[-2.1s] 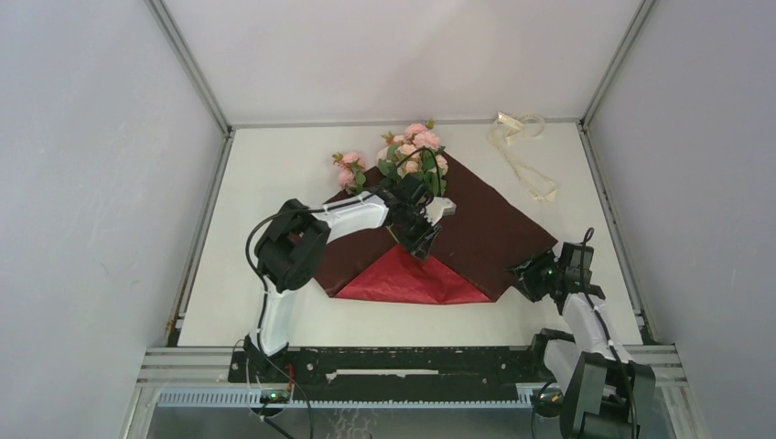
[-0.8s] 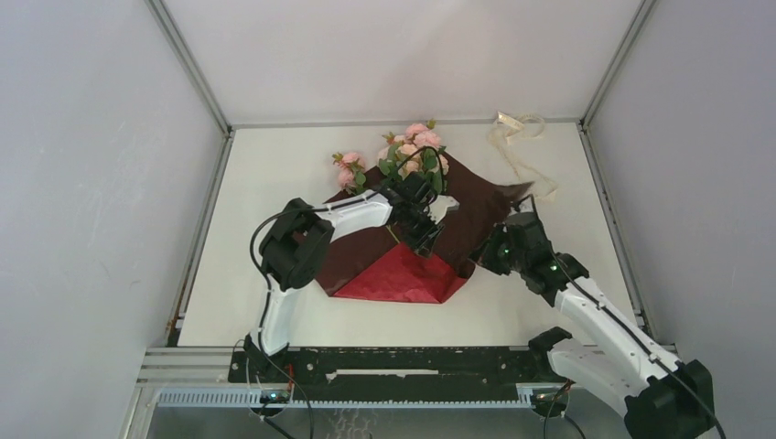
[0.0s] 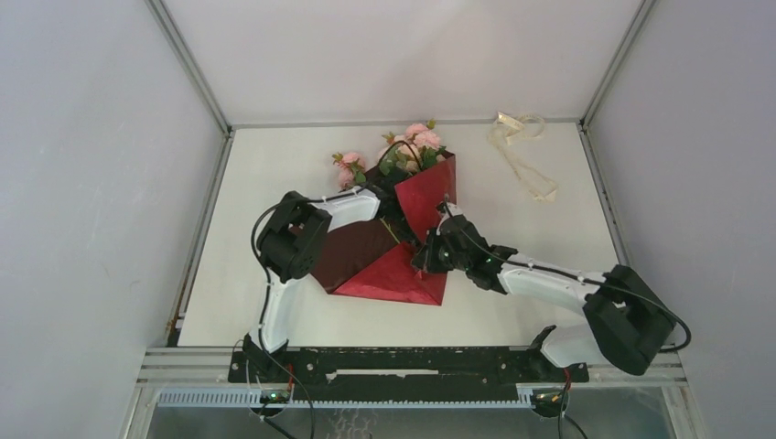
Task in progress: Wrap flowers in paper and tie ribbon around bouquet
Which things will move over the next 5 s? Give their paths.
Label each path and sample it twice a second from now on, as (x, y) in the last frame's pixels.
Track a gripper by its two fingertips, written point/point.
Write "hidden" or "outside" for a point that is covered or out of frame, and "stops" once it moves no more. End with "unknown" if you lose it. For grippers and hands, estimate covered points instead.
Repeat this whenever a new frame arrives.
robot's left gripper: (426, 250)/(431, 252) (403, 223)/(413, 224) (352, 201)/(365, 201) (374, 242)/(390, 237) (397, 225)/(397, 225) (378, 237)/(378, 237) (372, 237)/(372, 237) (370, 235)/(370, 235) (369, 235)/(369, 235) (334, 222)/(345, 217) (296, 270)/(312, 256)
robot's right gripper: (413, 263)/(413, 263) (405, 274)/(405, 274) (403, 274)/(403, 274) (403, 274)/(403, 274) (405, 277)/(405, 277) (404, 281)/(411, 278) (407, 280)/(408, 279) (420, 299)/(420, 299) (396, 279)/(396, 279) (387, 287)/(387, 287) (383, 288)/(383, 288)

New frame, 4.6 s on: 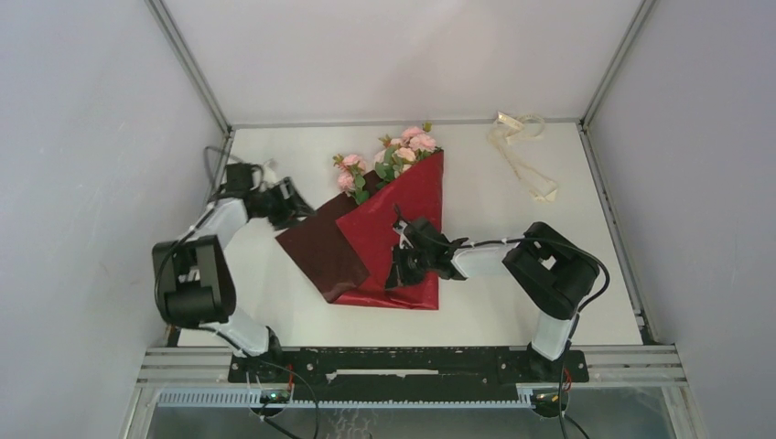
red wrapping paper: (378, 240) (380, 240) (381, 239) (383, 239) (384, 238) (392, 233) (399, 229) (400, 229) (406, 233) stops
robot's left gripper: (304, 222)/(318, 214) (302, 274)/(318, 258) (320, 277)/(332, 265) (324, 265)/(332, 257) (335, 259)/(335, 259) (383, 240)/(383, 240) (397, 246)/(397, 246) (398, 248)/(398, 248) (415, 249)/(415, 249) (423, 253)/(423, 253) (421, 251)/(421, 251)
robot's right gripper: (386, 287)/(386, 287) (383, 288)/(383, 288) (383, 287)/(383, 287) (384, 287)/(384, 287) (383, 288)/(383, 288) (380, 287)/(380, 287) (383, 277)/(383, 277) (430, 263)/(435, 265) (422, 269)/(422, 269) (426, 263)/(426, 264) (456, 214)/(466, 226)

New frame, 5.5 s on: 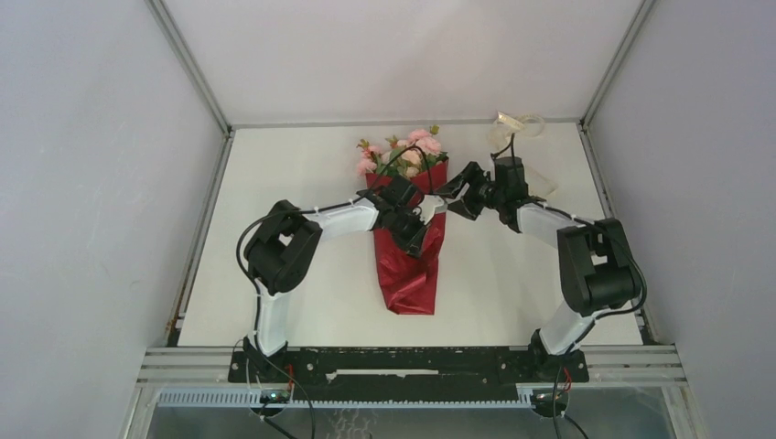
robot's left gripper: (421, 255)/(421, 255) (420, 254)/(420, 255) (422, 251)/(425, 261) (422, 290)/(422, 301) (416, 317)/(413, 329) (406, 287)/(406, 287) (402, 334)/(402, 334) (430, 281)/(430, 283) (439, 283)/(439, 287) stops
robot's right gripper: (434, 193)/(446, 206) (438, 204)/(438, 204) (456, 208)/(456, 208) (458, 210)/(458, 210) (459, 212)/(459, 212) (459, 214)/(459, 214) (460, 216)/(460, 216) (460, 215)/(460, 215) (484, 191)/(495, 197) (522, 195)/(538, 199) (529, 211)/(529, 211)

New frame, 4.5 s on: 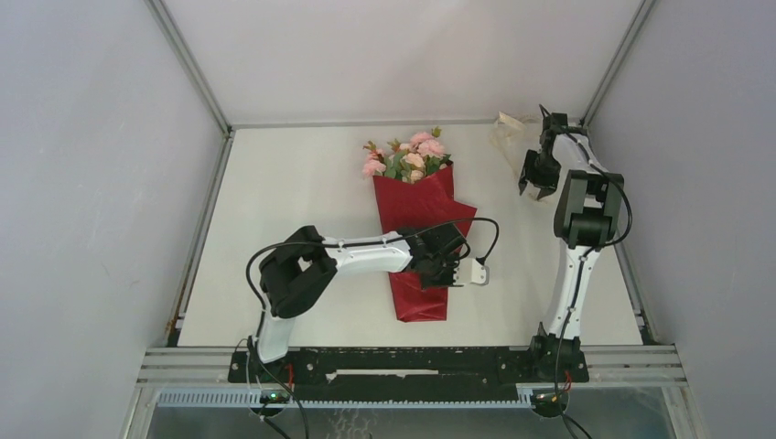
cream ribbon: (521, 153) (520, 159) (536, 177) (510, 228) (508, 230) (505, 231) (502, 234) stops
robot's left gripper: (440, 284)/(440, 288) (440, 284)/(440, 288) (440, 284)/(440, 288) (440, 284)/(440, 288) (440, 284)/(440, 288) (440, 284)/(440, 288) (440, 283)/(440, 288) (440, 283)/(440, 288) (440, 283)/(440, 288) (440, 283)/(440, 289) (448, 281)/(452, 298)
robot's right gripper: (523, 195)/(538, 199) (531, 206)/(531, 206) (584, 137)/(584, 137) (551, 198)/(560, 206) (491, 258)/(506, 263) (490, 265)/(495, 267) (463, 267)/(463, 267) (457, 231)/(475, 240) (436, 219)/(456, 228) (431, 232)/(431, 232) (430, 231)/(430, 231)

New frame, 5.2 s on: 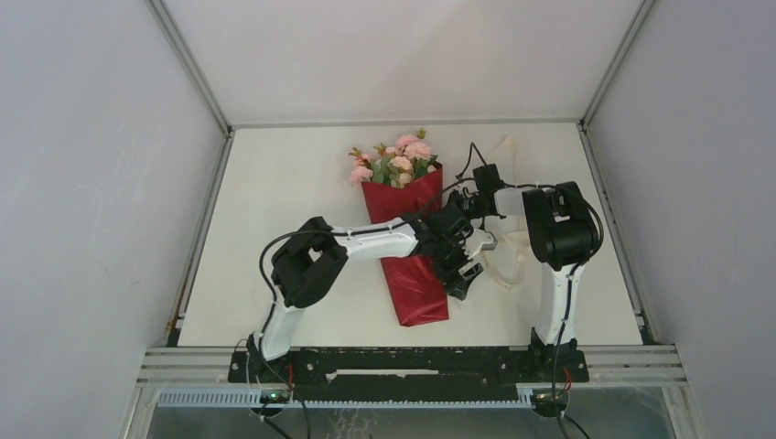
cream ribbon: (501, 236) (497, 241) (478, 260) (453, 258) (442, 246) (434, 234) (427, 231) (427, 242) (435, 248) stops
robot's left gripper: (454, 278)/(464, 298) (456, 290)/(456, 290) (389, 344)/(389, 344) (328, 307)/(328, 307) (308, 212)/(308, 212) (348, 180)/(348, 180) (333, 133)/(333, 133) (423, 235)/(423, 235) (424, 253)/(424, 253) stops
robot's right gripper: (431, 231)/(431, 231) (431, 230)/(431, 230) (431, 216)/(431, 216) (433, 216)/(433, 216) (434, 224)/(434, 224) (430, 238)/(430, 238) (430, 239)/(430, 239) (431, 242)/(431, 242) (462, 215)/(481, 225) (504, 183)/(529, 194) (513, 180)/(518, 182)

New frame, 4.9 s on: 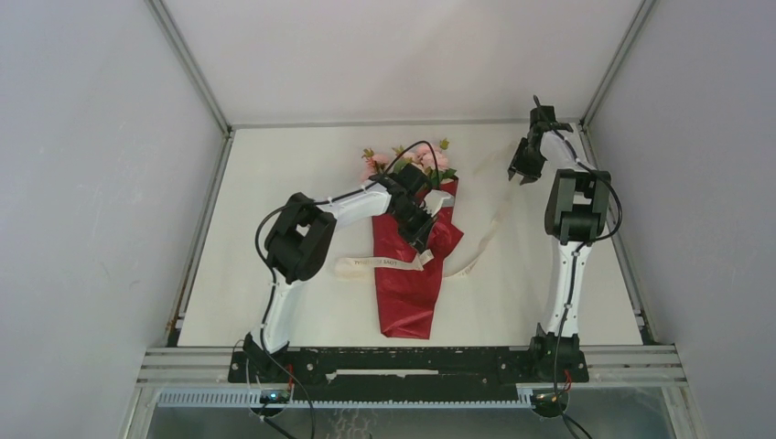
cream ribbon: (438, 246) (445, 245) (426, 254) (417, 258) (412, 261) (410, 262) (412, 257) stops
robot's left gripper: (425, 254)/(425, 254) (425, 254)/(425, 254) (424, 247)/(424, 247) (410, 227)/(410, 227) (368, 234)/(368, 234) (420, 232)/(420, 232) (426, 199)/(426, 199) (426, 196)/(426, 196) (401, 207)/(402, 209) (400, 240)/(394, 268) (400, 243)/(397, 258)
robot's right gripper: (512, 180)/(520, 183) (520, 196)/(520, 196) (442, 214)/(442, 214) (409, 245)/(409, 245) (398, 220)/(398, 220) (396, 214)/(402, 215) (441, 228)/(450, 230) (431, 229)/(434, 229) (424, 225)/(424, 225) (420, 228)/(420, 228) (419, 231)/(419, 231)

